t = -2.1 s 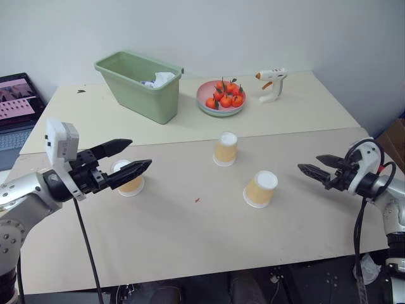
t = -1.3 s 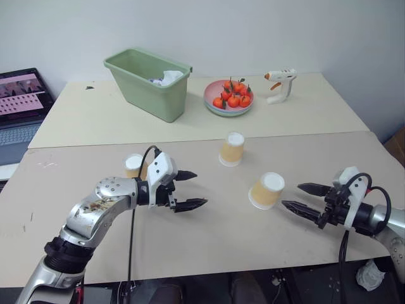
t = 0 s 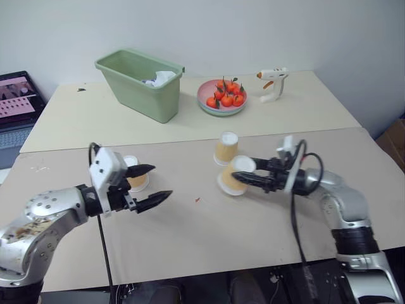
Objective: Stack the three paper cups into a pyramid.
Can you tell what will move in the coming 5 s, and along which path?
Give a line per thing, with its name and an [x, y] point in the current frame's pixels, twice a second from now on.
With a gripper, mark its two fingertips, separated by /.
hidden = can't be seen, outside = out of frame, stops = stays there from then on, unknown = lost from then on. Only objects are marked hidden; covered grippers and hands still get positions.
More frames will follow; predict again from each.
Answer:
tan paper cup: [236, 175] [187, 181] [184, 196] [194, 191] stops
tan paper cup: [226, 149] [225, 146] [225, 146] [225, 146] [225, 146] [225, 146] [223, 147] [219, 147] [222, 148] [224, 172] [225, 190]
left gripper: [173, 191]/[156, 167] [149, 175]/[126, 153] [156, 171]/[132, 149] [166, 162]/[145, 141] [171, 159]/[152, 137] [181, 171]/[166, 145] [187, 175]/[173, 148] [183, 172]/[166, 146] [180, 171]/[161, 146] [181, 174]/[162, 148] [181, 175]/[164, 150]
right gripper: [231, 174]/[244, 159] [182, 182]/[190, 161] [185, 195]/[191, 173] [224, 177]/[227, 162] [240, 169]/[249, 157] [236, 153]/[249, 141] [222, 150]/[234, 137] [216, 148]/[228, 135] [218, 147]/[229, 134] [222, 172]/[230, 156] [225, 192]/[230, 173]

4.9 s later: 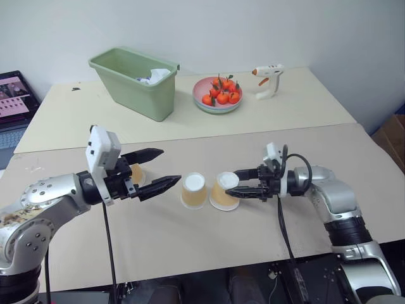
tan paper cup: [225, 191] [221, 187] [219, 185] stops
tan paper cup: [130, 172] [131, 172] [131, 172] [131, 172] [131, 172] [131, 172] [138, 166] [149, 157] [187, 137] [203, 161] [204, 167]
left gripper: [182, 176]/[164, 151] [180, 173]/[162, 148] [170, 160]/[151, 138] [134, 135]/[110, 124] [126, 175]/[103, 168] [132, 175]/[108, 168] [148, 165]/[125, 154] [165, 152]/[143, 138] [204, 139]/[198, 118] [220, 161]/[215, 142] [221, 168]/[216, 148]
right gripper: [225, 192]/[230, 174] [225, 193]/[230, 173] [233, 191]/[238, 172] [256, 174]/[263, 158] [241, 159]/[248, 137] [231, 165]/[237, 143] [233, 164]/[239, 142] [236, 164]/[243, 142] [239, 165]/[246, 143] stops

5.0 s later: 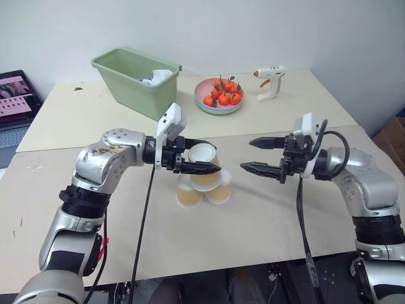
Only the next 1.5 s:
left gripper: [221, 168]/[216, 148] [192, 152]/[181, 137] [163, 136]/[145, 127] [146, 127]/[123, 120]
right gripper: [240, 165]/[249, 143] [250, 162]/[261, 142] [261, 159]/[274, 140] [267, 157]/[282, 139]

